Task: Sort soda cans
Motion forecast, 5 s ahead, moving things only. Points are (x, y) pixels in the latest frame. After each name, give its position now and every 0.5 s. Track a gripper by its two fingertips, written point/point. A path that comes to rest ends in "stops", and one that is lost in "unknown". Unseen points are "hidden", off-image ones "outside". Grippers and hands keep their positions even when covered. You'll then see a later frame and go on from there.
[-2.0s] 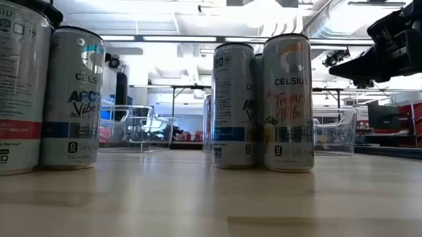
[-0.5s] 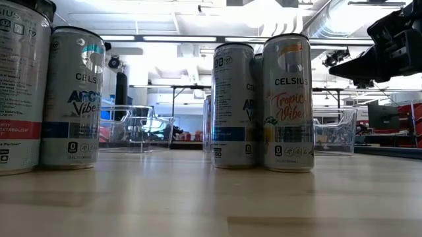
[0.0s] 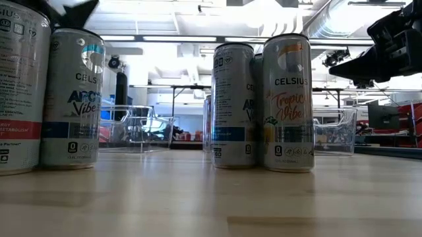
robot's left gripper: outside outside (170, 15)/(175, 1) (202, 28)/(207, 6) (211, 18)/outside (213, 62)/(220, 58) (206, 91)/(218, 92) (207, 101)/(222, 102) (205, 106)/(220, 106) (207, 108)/(222, 109) (208, 104)/(219, 105)

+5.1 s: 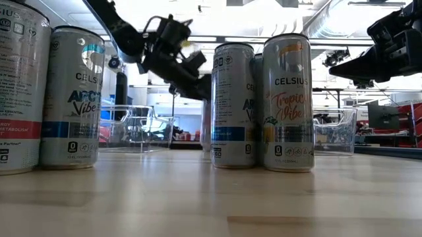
Celsius Peach Vibe can: (212, 118) (178, 74) (150, 72) (126, 98) (111, 115) (110, 117) stops
robot's left gripper: (208, 98)/(219, 99) (187, 49)/(197, 48) (123, 53)/(134, 53) (109, 85)/(121, 84) (107, 97)/(120, 96) (108, 101)/(122, 99) (113, 94)/(126, 92) (124, 65)/(136, 60) (146, 30)/(154, 20) (146, 32)/(153, 20) (148, 35)/(156, 23)
robot's right gripper: (330, 72)/(330, 72) (330, 72)/(330, 73) (330, 72)/(330, 73) (330, 73)/(330, 73) (330, 72)/(330, 73) (330, 73)/(330, 73) (330, 72)/(330, 73) (330, 72)/(330, 73) (330, 72)/(330, 73) (330, 72)/(330, 72) (337, 5)/(337, 5)

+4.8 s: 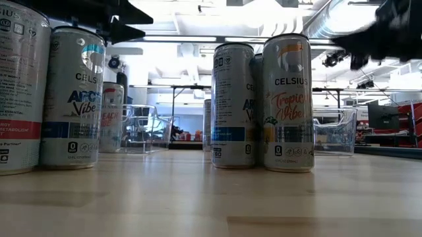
Celsius Tropical Vibe can: (288, 103) (288, 103) (288, 103) (288, 103) (288, 103) (287, 104) (285, 104) (301, 88) (342, 46) (337, 56) (328, 88)
robot's right gripper: (330, 35)/(330, 36) (322, 10)/(321, 10) outside (327, 10)/(319, 36) (309, 65)/(308, 81) (284, 67)/(285, 80) (270, 64)/(275, 79) (295, 41)/(292, 63) outside/(336, 18) (320, 37)/(330, 38) (314, 70)/(324, 70)

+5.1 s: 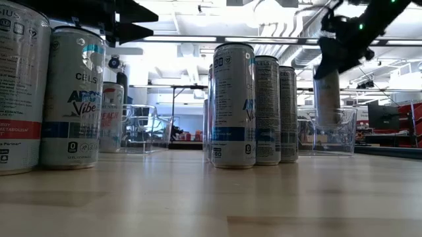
Celsius Tropical Vibe can: (327, 95) (337, 116) (339, 121) (337, 121) (336, 121) (335, 121) (335, 121) (338, 121) (342, 121) (346, 121) (351, 121)
clear plastic bin: (323, 132) (327, 132) (328, 132) (328, 132) (328, 132) (328, 132) (328, 132) (329, 132) (331, 132) (332, 132) (335, 132)
robot's right gripper: (317, 80)/(327, 79) (323, 98)/(333, 99) (325, 104)/(335, 105) (322, 92)/(336, 94) (317, 77)/(331, 80) (314, 94)/(327, 94) (314, 95)/(327, 94) (319, 96)/(333, 96) (323, 102)/(335, 102) (335, 101)/(346, 100) (342, 102)/(355, 100)

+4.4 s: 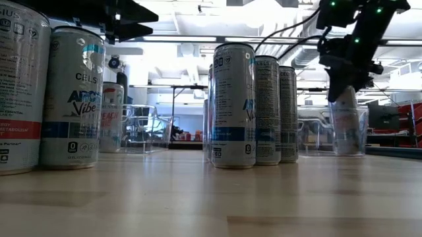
Celsius Tropical Vibe can: (345, 120) (350, 121) (355, 121) (359, 122) (359, 122) (359, 122) (354, 122) (342, 121) (331, 121) stops
robot's right gripper: (333, 101)/(344, 100) (339, 101)/(352, 100) (341, 101)/(356, 100) (326, 68)/(337, 71) (329, 84)/(324, 86) (331, 108)/(327, 107) (326, 112)/(324, 111) (311, 119)/(311, 119) (297, 117)/(297, 117) (294, 117)/(294, 116) (292, 95)/(293, 96)

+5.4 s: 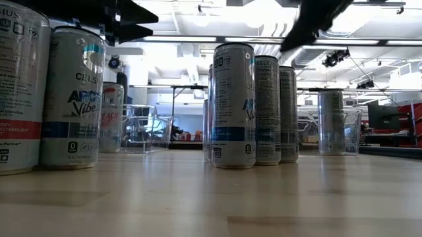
Celsius can with palm trees: (282, 115) (282, 115) (282, 115) (282, 115) (284, 115) (286, 115) (288, 115) (289, 115) (293, 115) (293, 115) (289, 105)
robot's right gripper: (283, 43)/(281, 49) (280, 24)/(276, 38) (275, 46)/(273, 62) (271, 67)/(270, 77) (281, 65)/(277, 74) (279, 71)/(274, 79) (283, 58)/(279, 68) (278, 72)/(276, 80) (293, 79)/(289, 86) (295, 79)/(291, 86) (294, 71)/(292, 76)

